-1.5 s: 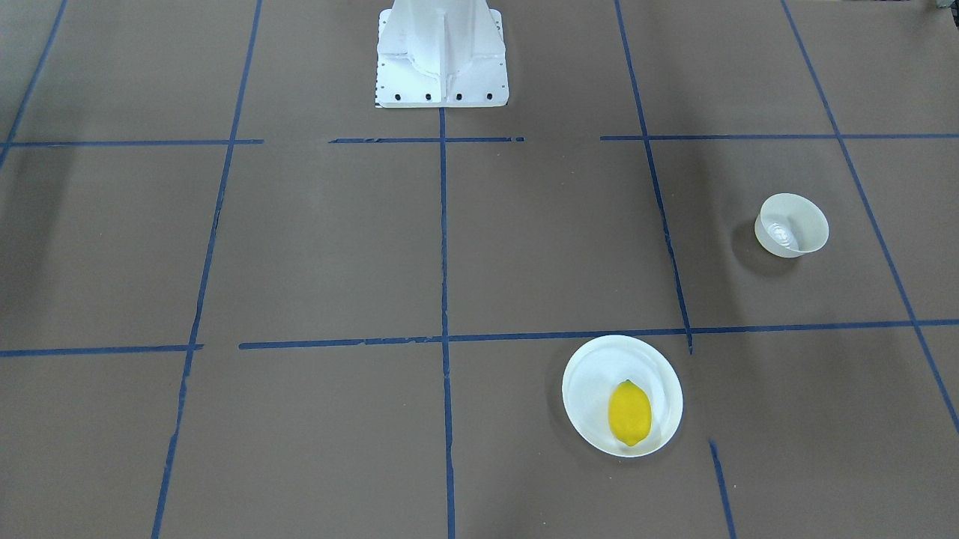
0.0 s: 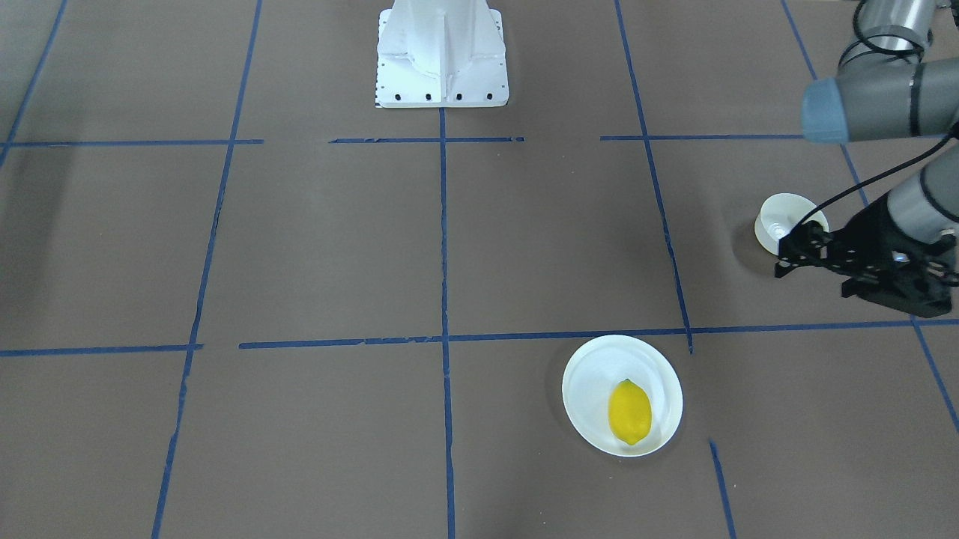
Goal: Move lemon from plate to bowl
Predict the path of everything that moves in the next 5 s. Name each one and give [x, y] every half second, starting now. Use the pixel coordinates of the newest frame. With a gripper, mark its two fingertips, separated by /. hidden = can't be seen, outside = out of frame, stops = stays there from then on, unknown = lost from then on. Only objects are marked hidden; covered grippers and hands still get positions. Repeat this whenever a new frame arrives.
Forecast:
yellow lemon: [629, 413] [629, 413] [629, 413] [629, 413] [629, 413] [660, 387] [715, 339] [760, 293] [803, 247] [822, 220] [802, 222]
black robot gripper: [779, 274]/[845, 292] [709, 330]/[771, 349] [639, 387]/[698, 407] [605, 414]/[659, 433] [606, 411]/[655, 426] [637, 383]/[684, 396] [692, 333]/[739, 345] [736, 289]/[783, 296] [779, 246]/[826, 247] [799, 219]/[846, 217] [784, 217]/[828, 217]

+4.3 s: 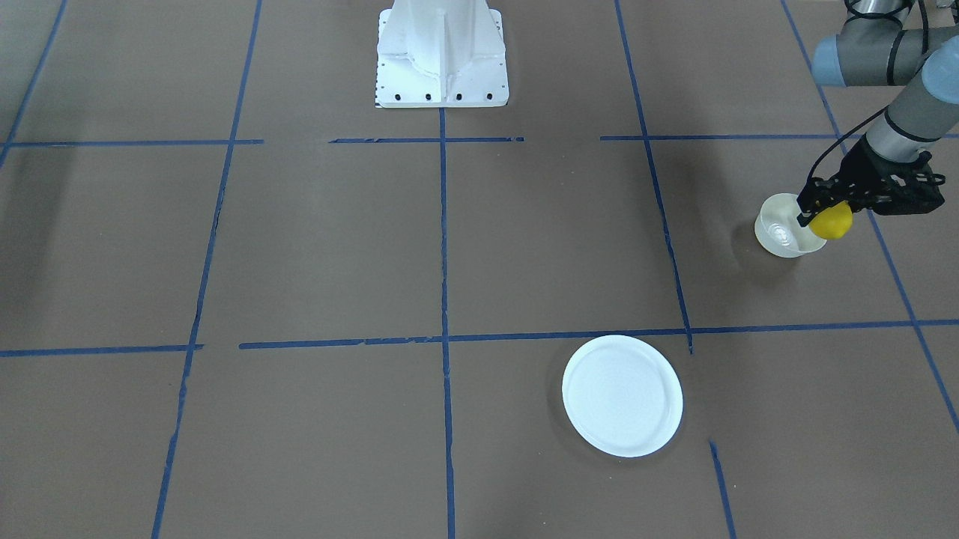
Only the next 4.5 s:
yellow lemon: [830, 219] [810, 221] [791, 223] stops
black robot gripper: [805, 220]/[853, 217] [790, 218]/[835, 217] [778, 215]/[821, 217] [818, 210]/[870, 215] [858, 205]/[919, 213] outside outside outside outside outside

